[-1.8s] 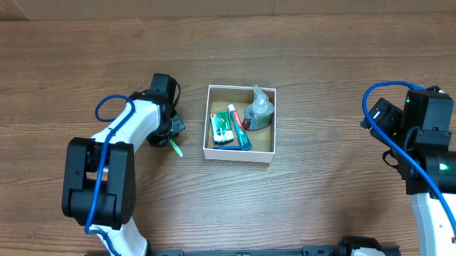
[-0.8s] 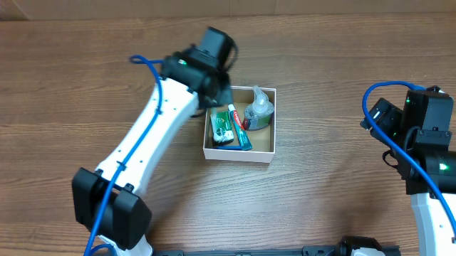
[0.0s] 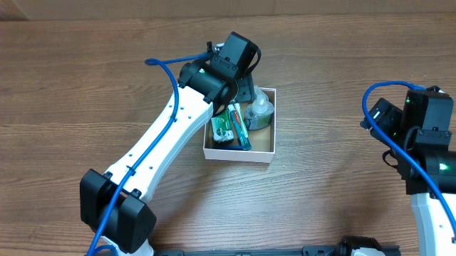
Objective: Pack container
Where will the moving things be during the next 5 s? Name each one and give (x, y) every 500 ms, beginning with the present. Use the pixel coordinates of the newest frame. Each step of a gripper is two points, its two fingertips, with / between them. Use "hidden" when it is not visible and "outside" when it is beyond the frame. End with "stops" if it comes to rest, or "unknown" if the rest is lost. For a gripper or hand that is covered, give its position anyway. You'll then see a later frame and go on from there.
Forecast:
green toothbrush: (237, 109) (235, 105) (233, 104) (231, 103) (230, 103) (230, 104) (229, 104) (227, 105) (219, 113) (217, 115) (219, 117)
white cardboard box: (240, 124) (234, 121) (232, 120) stops
clear soap pump bottle: (259, 112) (254, 108) (251, 110) stops
teal toothpaste tube: (239, 128) (234, 125) stops
green and white soap packet: (222, 127) (218, 122) (215, 121) stops
blue razor: (228, 148) (219, 142) (215, 139) stops
robot's left gripper: (217, 93)/(244, 88) (219, 81)/(238, 76) (225, 79)/(234, 76) (217, 69)/(236, 67) (216, 66)/(235, 68) (227, 65)/(235, 67) (229, 67)/(232, 68) (227, 62)/(230, 63) (209, 74)/(234, 76) (187, 90)/(187, 90) (182, 115)/(182, 115)

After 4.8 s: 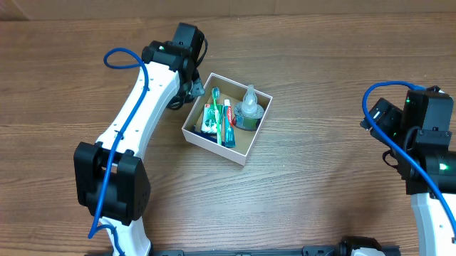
green toothbrush: (217, 116) (222, 120) (227, 124) (230, 125) stops
white cardboard box: (228, 119) (234, 122) (240, 125) (243, 125) stops
clear soap pump bottle: (249, 112) (254, 112) (259, 112) (261, 112) stops
teal toothpaste tube: (229, 124) (235, 127) (240, 130) (243, 130) stops
green and white soap packet: (212, 119) (218, 124) (223, 129) (226, 131) stops
blue razor: (209, 137) (216, 142) (222, 148) (226, 149) (229, 151) stops
robot's left gripper: (183, 97)/(183, 97) (191, 126)/(191, 126) (200, 139)/(200, 139) (210, 142)/(210, 142) (162, 138)/(194, 124) (162, 128)/(194, 114) stops
robot's right gripper: (376, 110)/(414, 133) (376, 110)/(414, 133) (376, 110)/(414, 133) (376, 110)/(414, 133) (376, 110)/(414, 133) (376, 110)/(414, 133) (399, 127)/(441, 150) (403, 138)/(439, 142) (339, 137)/(370, 137) (315, 148)/(352, 140) (315, 148)/(352, 140)

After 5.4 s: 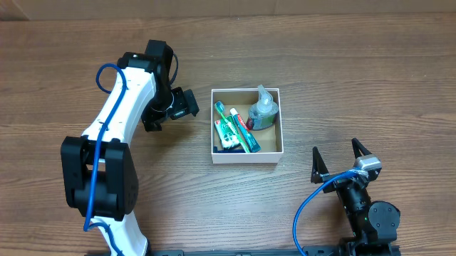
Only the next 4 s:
robot's left gripper: (163, 128)/(194, 114) (151, 128)/(195, 128) (59, 241)/(105, 232) (83, 181)/(126, 181) (127, 152)/(162, 151) stops

